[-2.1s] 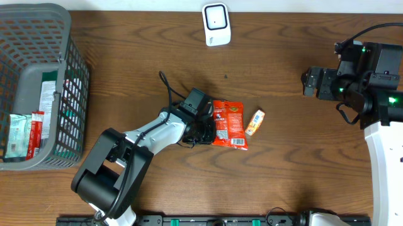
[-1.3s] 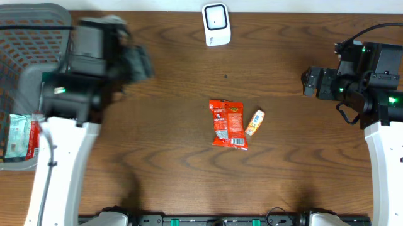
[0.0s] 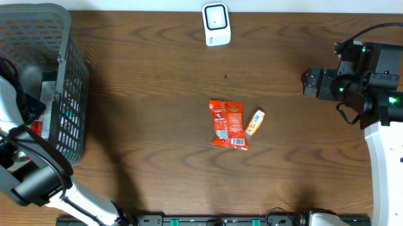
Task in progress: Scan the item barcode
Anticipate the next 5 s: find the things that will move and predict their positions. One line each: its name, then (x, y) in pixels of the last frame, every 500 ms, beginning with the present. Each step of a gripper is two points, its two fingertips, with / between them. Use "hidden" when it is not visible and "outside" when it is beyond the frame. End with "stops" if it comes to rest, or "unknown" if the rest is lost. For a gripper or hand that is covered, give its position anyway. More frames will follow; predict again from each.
red stick sachet: (35, 135) hidden hidden hidden hidden hidden hidden (13, 88) (82, 88) (167, 101) (198, 111)
robot's left gripper: (15, 129)/(33, 113) (23, 134)/(40, 119) (26, 135)/(44, 122) (32, 133)/(42, 125) (29, 135)/(42, 125) (35, 132)/(40, 128) (30, 129)/(31, 128) outside (76, 76)/(77, 74) (177, 92)/(179, 92) (206, 112)/(207, 111)

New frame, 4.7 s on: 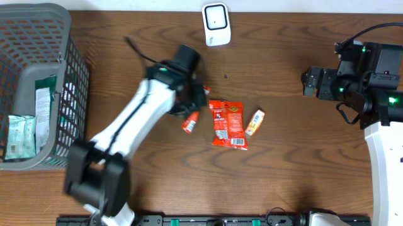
red stick sachet: (197, 109) (198, 113) (199, 116) (199, 118) (198, 118) (196, 118) stops
robot's left gripper: (199, 105)/(200, 104) (206, 111)/(207, 111) (192, 114)/(210, 110) (207, 112)/(208, 112) (206, 122)/(207, 122) (201, 109)/(202, 109) (198, 119)/(199, 119) (199, 106)/(200, 106) (194, 104)/(195, 104) (164, 61)/(174, 60) (14, 61)/(36, 43)

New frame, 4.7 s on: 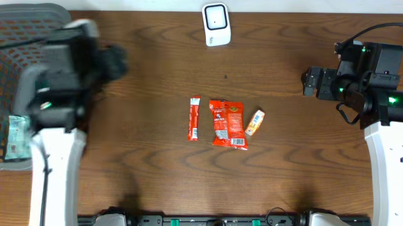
mint wipes packet: (21, 137) hidden hidden hidden hidden hidden hidden (63, 78) (166, 114) (169, 118) (172, 123)
robot's left gripper: (99, 50)/(121, 42) outside/(13, 54) (20, 125)/(37, 109) (20, 134)/(38, 119) (14, 133)/(33, 120) (22, 126)/(24, 125) outside (84, 74)/(87, 73) (168, 110)/(170, 110) (179, 123)/(190, 123) (179, 102)/(180, 102)

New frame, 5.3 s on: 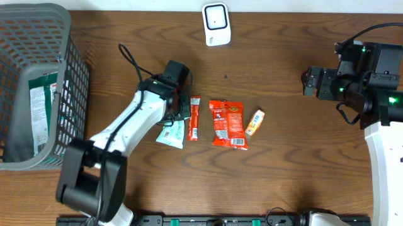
red stick sachet: (194, 118) (194, 118) (194, 118) (197, 118) (202, 118) (207, 117) stops
mint wipes packet: (174, 126) (174, 126) (174, 126) (178, 126) (184, 125) (191, 125) (194, 124) stops
robot's left gripper: (179, 112)/(180, 112) (175, 113)/(178, 113) (150, 116)/(157, 115) (158, 128)/(165, 127) (167, 124)/(174, 123) (173, 123)/(181, 123) (168, 124)/(185, 123) (164, 113)/(187, 112) (172, 108)/(173, 108) (53, 38)/(69, 31) outside/(32, 56)

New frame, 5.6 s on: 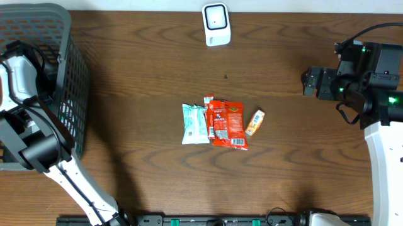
large green and white 3M pack: (52, 115) (38, 96) (34, 86) (69, 106) (105, 126) (142, 119) (160, 122) (151, 128) stops
robot's left gripper: (45, 110)/(72, 96) (57, 104)/(58, 103) outside (24, 119)/(27, 117) (98, 118)/(99, 117) (138, 107)/(140, 106) (160, 111)/(162, 110) (155, 113)/(176, 106) (138, 122)/(139, 122) (129, 129)/(130, 129) (139, 129)/(141, 129)

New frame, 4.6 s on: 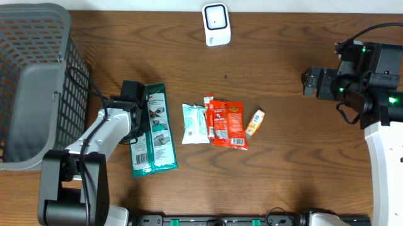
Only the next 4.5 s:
large green and white 3M pack: (150, 129) (155, 128) (163, 127) stops
robot's left gripper: (131, 129)/(132, 129) (139, 129)/(142, 128) (158, 124)/(160, 123) (154, 124)/(162, 122) (134, 108)/(157, 103) (129, 107)/(153, 102) (129, 107)/(153, 102) (129, 107)/(153, 102) (141, 104)/(142, 103) (138, 104)/(145, 102)
robot's right gripper: (303, 76)/(336, 80) (303, 76)/(336, 80) (303, 76)/(336, 80) (303, 76)/(336, 80) (303, 76)/(336, 80) (303, 76)/(336, 80) (303, 76)/(336, 80) (303, 76)/(336, 80) (288, 89)/(288, 89) (240, 98)/(256, 100)

